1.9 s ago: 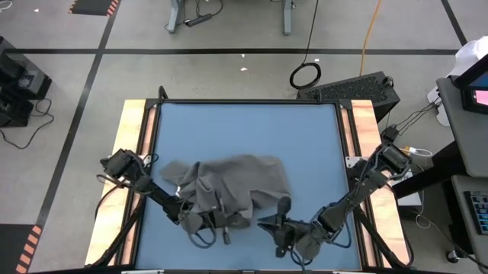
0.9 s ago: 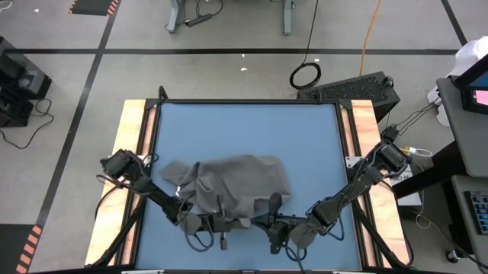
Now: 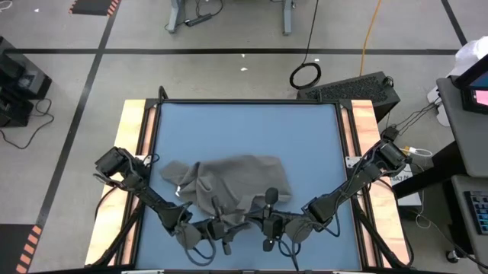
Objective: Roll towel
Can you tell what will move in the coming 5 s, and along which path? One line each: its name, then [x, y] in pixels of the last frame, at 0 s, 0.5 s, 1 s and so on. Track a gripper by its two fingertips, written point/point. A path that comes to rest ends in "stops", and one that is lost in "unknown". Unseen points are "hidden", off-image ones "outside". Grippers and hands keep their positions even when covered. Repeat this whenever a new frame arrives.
grey towel: [229, 187] [229, 188] [228, 188] [227, 187] [227, 185] [231, 169] [236, 148] [241, 127] [246, 118] [251, 110] [253, 99]
robot's left gripper: [245, 211]/[249, 224] [246, 213]/[246, 215] [239, 217]/[239, 217] [236, 212]/[236, 213] [232, 206]/[232, 206] [217, 172]/[217, 172] [219, 156]/[219, 156] [205, 76]/[205, 76] [193, 41]/[193, 41] [191, 56]/[191, 56] [189, 70]/[189, 70]
robot's right gripper: [244, 214]/[244, 214] [244, 214]/[244, 214] [266, 219]/[267, 213] [282, 210]/[286, 199] [287, 187]/[287, 187] [300, 158]/[300, 158] [299, 177]/[299, 177] [306, 97]/[307, 97] [325, 49]/[325, 49] [309, 93]/[309, 93] [301, 115]/[301, 115]

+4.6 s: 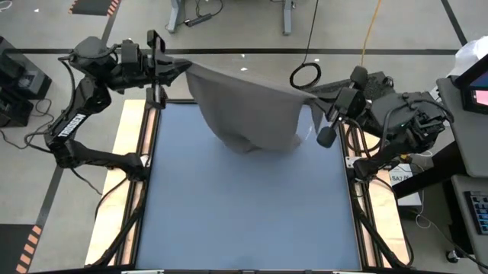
grey towel: [252, 109] [253, 96] [255, 84] [259, 64] [250, 81] [241, 123] [240, 161] [243, 176] [245, 184] stops
robot's left gripper: [188, 58]/[188, 58] [187, 78]/[187, 78] [195, 29]/[195, 29] outside [186, 37]/[186, 37] [173, 91]/[173, 91] [185, 137]/[185, 137] [197, 171]/[197, 172] [199, 186]/[199, 186] [202, 190]/[202, 190] [203, 182]/[203, 182]
robot's right gripper: [309, 96]/[309, 96] [300, 127]/[300, 127] [304, 67]/[304, 66] outside [306, 63]/[306, 63] [293, 121]/[293, 121] [287, 163]/[287, 163] [279, 199]/[279, 199] [274, 220]/[274, 220] [273, 222]/[273, 222] [260, 193]/[260, 193]

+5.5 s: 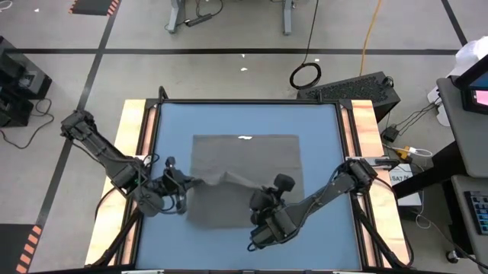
grey towel: [246, 182] [246, 186] [246, 190] [246, 193] [247, 198] stops
robot's left gripper: [202, 181]/[202, 181] [190, 220]/[190, 220] [190, 220]/[190, 220] [191, 221]/[191, 221] [194, 223]/[194, 223] [198, 217]/[198, 217] stops
robot's right gripper: [264, 187]/[264, 187] [278, 229]/[278, 229] [289, 261]/[289, 261] [297, 264]/[297, 263] [311, 268]/[311, 258] outside [284, 264]/[292, 259] outside/[293, 271] outside/[283, 265] outside/[284, 272] outside/[284, 271]

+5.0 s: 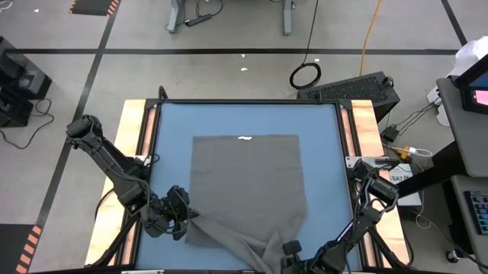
grey towel: [248, 199] [248, 199] [247, 197] [248, 192] [250, 190] [250, 187] [250, 183] [248, 180] [247, 177] stops
robot's left gripper: [198, 215]/[198, 215] [198, 214]/[198, 214] [199, 216]/[199, 216] [205, 226]/[205, 226] [199, 228]/[199, 228] [203, 214]/[203, 214] [207, 184]/[207, 184] [197, 165]/[197, 165] [192, 156]/[192, 156] [201, 164]/[201, 165] [200, 153]/[200, 153]
robot's right gripper: outside/[284, 271] outside [297, 254]/[297, 254] [307, 228]/[307, 228] [320, 224]/[320, 224] [323, 215]/[323, 215] [314, 176]/[314, 176] [308, 156]/[308, 156] [303, 152]/[303, 152] [312, 169]/[312, 169] [316, 156]/[316, 156]

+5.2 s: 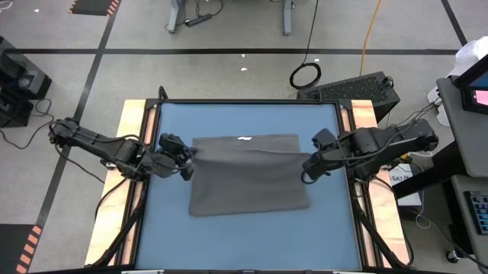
robot's left gripper: [197, 150]/[197, 150] [198, 151]/[198, 151] [196, 151]/[196, 152] [195, 149]/[195, 149] [195, 150]/[196, 150] [195, 150]/[196, 150] [195, 150]/[196, 150] [195, 150]/[196, 150] [195, 150]/[195, 150] [196, 150]/[196, 150] [210, 160]/[210, 160]
robot's right gripper: [318, 156]/[318, 156] [313, 149]/[313, 149] [311, 153]/[311, 153] [308, 145]/[308, 145] [286, 153]/[287, 152] [280, 132]/[286, 131] [278, 130]/[284, 128] [279, 132]/[283, 131] [281, 135]/[281, 135] [284, 131]/[284, 131] [305, 144]/[305, 144]

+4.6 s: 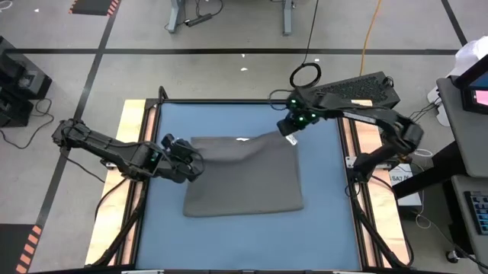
robot's left gripper: [198, 150]/[198, 150] [209, 160]/[209, 160] [201, 152]/[201, 152] [199, 150]/[199, 150] [199, 150]/[199, 150] [195, 149]/[195, 150] [193, 143]/[193, 143] [193, 142]/[193, 142] [194, 140]/[195, 141] stops
robot's right gripper: [286, 131]/[286, 131] [308, 147]/[308, 147] [309, 153]/[309, 153] [302, 146]/[302, 146] [313, 140]/[313, 140] [306, 146]/[306, 146] [305, 142]/[305, 142] [303, 139]/[303, 139] [305, 131]/[305, 131] [301, 133]/[301, 133] [303, 135]/[303, 135]

